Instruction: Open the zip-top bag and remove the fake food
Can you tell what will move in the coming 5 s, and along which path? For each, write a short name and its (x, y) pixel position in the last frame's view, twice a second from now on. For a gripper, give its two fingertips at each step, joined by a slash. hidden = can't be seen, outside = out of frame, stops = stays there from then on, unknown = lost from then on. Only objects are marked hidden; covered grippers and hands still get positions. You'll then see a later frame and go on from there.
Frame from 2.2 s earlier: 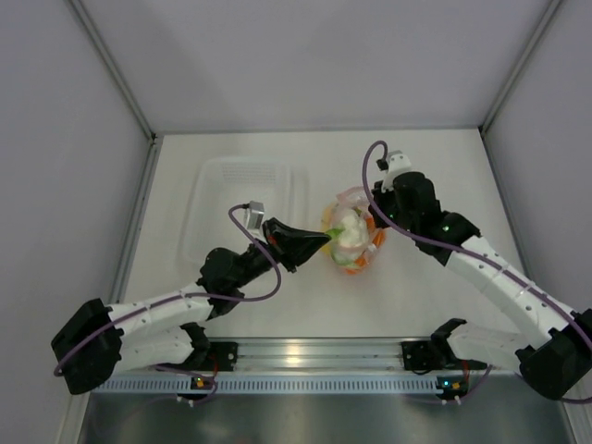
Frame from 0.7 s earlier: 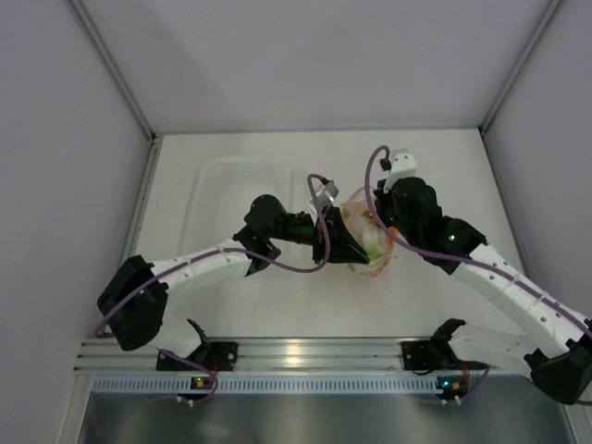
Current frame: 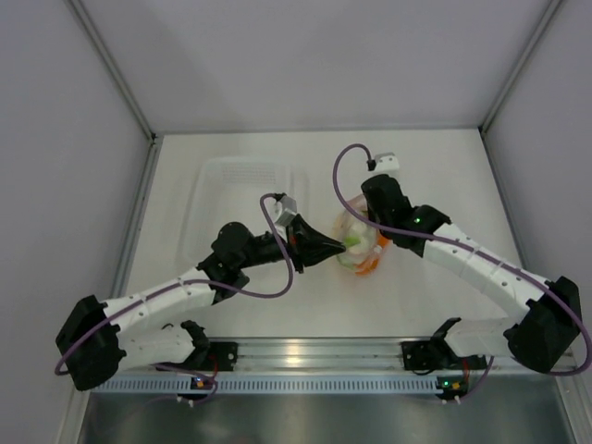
clear zip-top bag: (361, 235) (365, 229) (370, 224) (374, 225) (384, 228) (390, 229) (392, 232) (392, 233) (388, 234) (382, 236) (381, 238)
white toy cauliflower: (357, 238) (359, 229) (361, 220) (363, 223) (372, 227) (373, 233) (372, 232) (370, 231) (358, 233) (325, 214) (261, 188)
toy orange: (365, 261) (368, 255) (371, 250) (372, 251) (384, 253) (389, 252) (392, 252) (391, 252) (380, 251) (373, 250) (373, 250)
orange toy persimmon with green top: (376, 242) (382, 238) (388, 233) (391, 235) (398, 239) (401, 243) (403, 245) (404, 247) (399, 251) stops
red toy grapes: hidden hidden (380, 260) (388, 259) (405, 258) (412, 254) stops
left gripper: (346, 246)/(345, 250) (317, 240)/(317, 243) (289, 233)/(288, 236) (347, 207)/(347, 211) (372, 230)/(375, 237) (374, 220)/(380, 247) (373, 217)/(375, 244) (369, 217)/(370, 243) (349, 228)/(355, 243) (312, 217)/(323, 224) (252, 184)/(267, 197)
right gripper: (369, 211)/(372, 216) (379, 205)/(381, 210) (389, 200)/(391, 205) (391, 201)/(393, 206) (393, 204)/(395, 210) (394, 207)/(396, 213) (393, 211)/(395, 217) (391, 213)/(393, 218) (386, 212)/(387, 218) (384, 213)/(386, 218) (389, 214)/(391, 219)

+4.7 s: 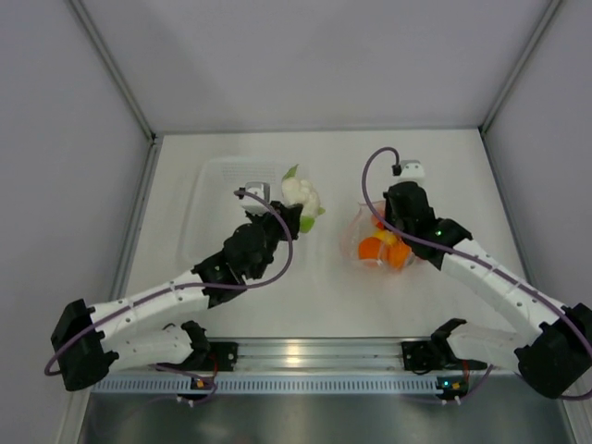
clear zip-top bag: (379, 237) (378, 239) (369, 241) (368, 242) (368, 242) (374, 241) (377, 243) (377, 245) (378, 246) (381, 249) (377, 253)
white toy cauliflower: (302, 197) (247, 190) (238, 202) (230, 201) (224, 202) stops
toy orange: (372, 250) (368, 252) (355, 257) (353, 257) (353, 257) (354, 255) (355, 258) (353, 259) (355, 258) (362, 245) (354, 235)
orange toy persimmon with green top: (399, 254) (395, 255) (383, 259) (381, 259) (380, 259) (380, 259) (382, 261) (380, 264) (381, 265) (381, 268) (372, 270)
yellow toy lemon: (385, 238) (379, 240) (361, 245) (360, 246) (362, 246) (370, 244) hidden (373, 247) (375, 249) hidden (358, 263)
red-orange toy fruit: (382, 219) (380, 222) (365, 227) (364, 228) (365, 228) (373, 227) (378, 224) (380, 222) (379, 223) (373, 229) hidden
red toy grapes: (413, 253) (409, 253) (396, 253) (396, 253) (396, 254) (398, 255) (402, 256) (404, 259) (405, 259) (404, 261) (396, 268)
left gripper: (288, 203)/(302, 207) (241, 179)/(256, 195) (237, 172)/(253, 195) (283, 171)/(302, 199) (336, 187)/(353, 213) (365, 214)/(365, 246) (372, 229)/(366, 259) (370, 240)/(360, 267) (372, 241)/(363, 268) (372, 235)/(362, 260) (362, 224)/(359, 252)
right gripper: (386, 214)/(388, 219) (386, 214)/(388, 219) (373, 215)/(376, 220) (370, 216)/(373, 221) (370, 216)/(373, 221) (376, 214)/(378, 220) (377, 219)/(379, 224) (378, 227)/(380, 232) (377, 228)/(379, 233) (375, 229)/(378, 234) (371, 230)/(373, 236)

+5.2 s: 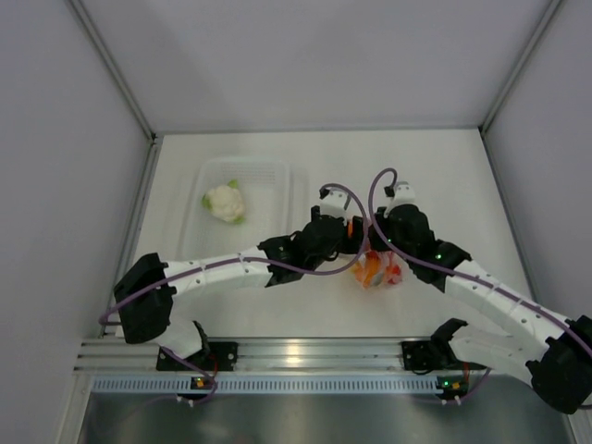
clear zip-top bag: (374, 254) (370, 255) (367, 253) (363, 249) (362, 248) (363, 249) (359, 245) (338, 242) (343, 245) (348, 245) (350, 246)
toy orange: (350, 229) (346, 225) (326, 216) (294, 203) (271, 199) (260, 206) (258, 212) hidden (258, 212) stops
orange toy persimmon with green top: (369, 271) (366, 274) (365, 274) (366, 272) (369, 271) (373, 271) (372, 270) (340, 267) stops
yellow toy lemon: (358, 263) (355, 259) (354, 256) (356, 253) (357, 253) (360, 255) (354, 254) (326, 248) hidden hidden (339, 253)
red-orange toy fruit: hidden (365, 232) (365, 232) (364, 232) (365, 233) (367, 235) (364, 232) (340, 228) (341, 229) (345, 231) (349, 235)
red toy grapes: (391, 271) (388, 275) (387, 276) (388, 276) (390, 276) (394, 277) (390, 269) (360, 260) (360, 260) (363, 267) (365, 271)
left gripper: (357, 217)/(357, 248) (353, 211)/(357, 243) (328, 198)/(338, 228) (287, 178)/(306, 208) (266, 167)/(284, 196) (262, 161)/(276, 193) (257, 142)/(284, 171) (295, 177)/(333, 210) (333, 223)/(351, 250) (333, 230)/(347, 252) (330, 223)/(344, 242)
right gripper: (369, 231)/(371, 237) (368, 235)/(370, 240) (369, 236)/(370, 241) (371, 235)/(373, 241) (374, 236)/(376, 241) (376, 234)/(378, 239) (372, 222)/(374, 227) (353, 214)/(354, 220) (348, 214)/(350, 220) (354, 220)/(356, 226) (358, 224)/(360, 230)

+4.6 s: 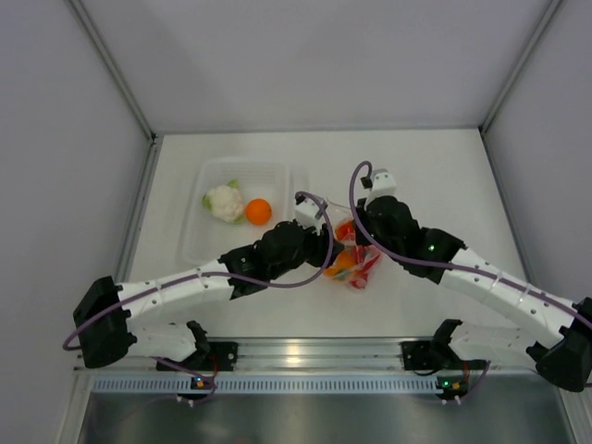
clear zip-top bag: (350, 245) (350, 247) (358, 252) (367, 258) (370, 263) (374, 265) (373, 267) (367, 271) (362, 274) (355, 276) (349, 277)
orange toy persimmon with green top: (341, 265) (343, 266) (349, 270) (363, 273) (371, 276) (376, 276) (373, 273) (360, 262) (351, 258) (345, 254) (338, 251)
yellow toy lemon: hidden (339, 253) (344, 258) (355, 255) (362, 264) (367, 266) hidden (352, 290) (348, 289) (342, 289) (336, 289)
red-orange toy fruit: (346, 232) (350, 236) (361, 240) (367, 245) (371, 252) (374, 254) (375, 261) (375, 276) (370, 281) (363, 282) (356, 282)
red toy grapes: (364, 269) (365, 272) (371, 275) (384, 280) (390, 282) (395, 283) (395, 285) (390, 288) (385, 291) (378, 293) (370, 294)
left gripper: (330, 228)/(344, 249) (329, 221)/(344, 240) (349, 221)/(352, 249) (363, 240)/(360, 266) (374, 254)/(360, 285) (378, 259)/(365, 290) (372, 261)/(360, 288) (356, 255)/(350, 280) (344, 252)/(346, 275) (335, 249)/(345, 269) (325, 247)/(344, 262)
right gripper: (356, 222)/(358, 228) (359, 225)/(361, 230) (367, 229)/(369, 235) (377, 236)/(378, 242) (378, 239)/(380, 245) (379, 241)/(381, 246) (377, 243)/(379, 248) (364, 242)/(367, 247) (356, 245)/(359, 249) stops

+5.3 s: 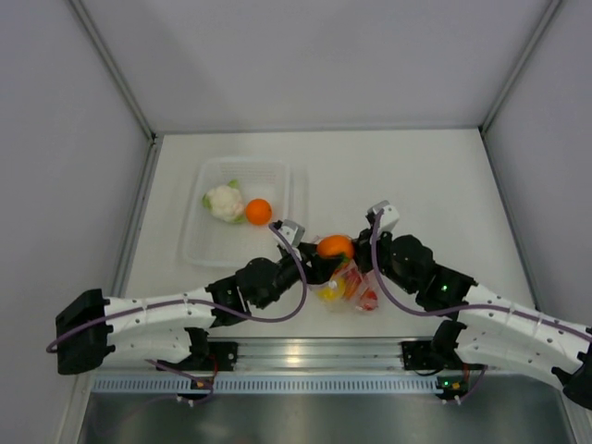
clear zip-top bag: (346, 277) (354, 274) (356, 273) (356, 272) (344, 285) (349, 279) (362, 262) (363, 260) (364, 258) (351, 254) (350, 254)
orange toy persimmon with green top: (335, 249) (345, 247) (345, 244) (343, 239) (345, 231) (339, 196) (288, 177) (261, 204) (236, 233) hidden (217, 246)
yellow toy lemon: (332, 289) (339, 289) (343, 287) (345, 285) (331, 297) (333, 294) (345, 282) (353, 280) (362, 278) (349, 275) (340, 271)
red-orange toy fruit: (352, 282) (360, 280) (359, 272) (357, 266) (342, 278) (345, 268) (361, 258) (365, 255) (368, 251) (354, 247) (347, 250)
red toy grapes: (366, 295) (374, 294) (377, 295) (377, 295) (358, 304) (362, 303) (371, 296) (381, 289) (391, 282) (379, 275) (370, 274)
left gripper: (320, 245)/(343, 259) (331, 243)/(353, 257) (330, 241)/(352, 253) (327, 237)/(351, 248) (330, 226)/(352, 240) (324, 198)/(348, 205) (279, 180)/(297, 186) (264, 183)/(282, 199) (249, 187)/(268, 213) (280, 185)/(306, 215) (337, 198)/(359, 227)
right gripper: (353, 242)/(355, 248) (362, 242)/(364, 248) (362, 241)/(364, 246) (361, 239)/(363, 244) (357, 244)/(360, 249) (361, 242)/(364, 247) (387, 234)/(389, 240) (383, 231)/(385, 237) (376, 229)/(379, 234) (361, 224)/(364, 228) (362, 223)/(365, 227)

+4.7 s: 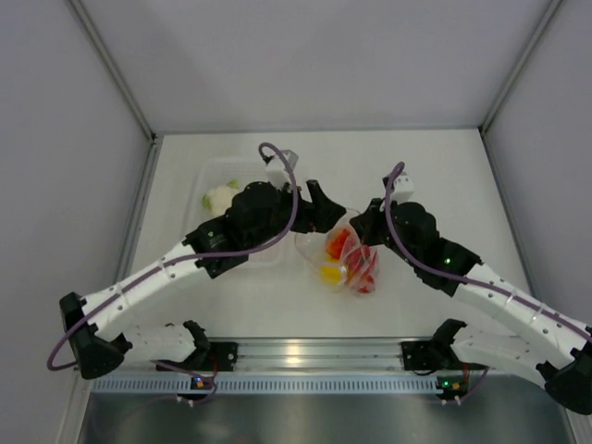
clear zip-top bag: (339, 252) (359, 255) (365, 255) (371, 255) (377, 256) (376, 255) (374, 253) (376, 257) (376, 259) stops
yellow toy lemon: (334, 272) (345, 271) (349, 270) (353, 269) (357, 266) (356, 265) (354, 265) (355, 265) (355, 265) (356, 262) (356, 255)
red-orange toy fruit: (340, 244) (352, 254) hidden hidden (381, 254) (382, 255) (381, 256) (380, 256) (379, 256) (378, 258) (376, 262)
red toy grapes: (364, 273) (376, 275) (380, 275) (384, 275) (388, 277) (387, 278) (386, 278) (388, 279) (389, 280) stops
left gripper: (312, 181)/(345, 211) (360, 213)/(372, 241) (371, 217)/(378, 246) (376, 222)/(383, 249) (363, 227)/(385, 252) (351, 214)/(384, 249) (345, 216)/(379, 252) (339, 224)/(373, 258) (337, 227)/(371, 260) (340, 231)/(368, 261) (347, 237)/(362, 261)
right gripper: (351, 220)/(353, 225) (373, 225)/(374, 229) (378, 225)/(380, 230) (383, 226)/(385, 232) (387, 233)/(388, 238) (389, 236)/(391, 240) (388, 239)/(389, 243) (385, 240)/(387, 245) (383, 242)/(385, 246) (378, 240)/(381, 244) (370, 235)/(373, 239)

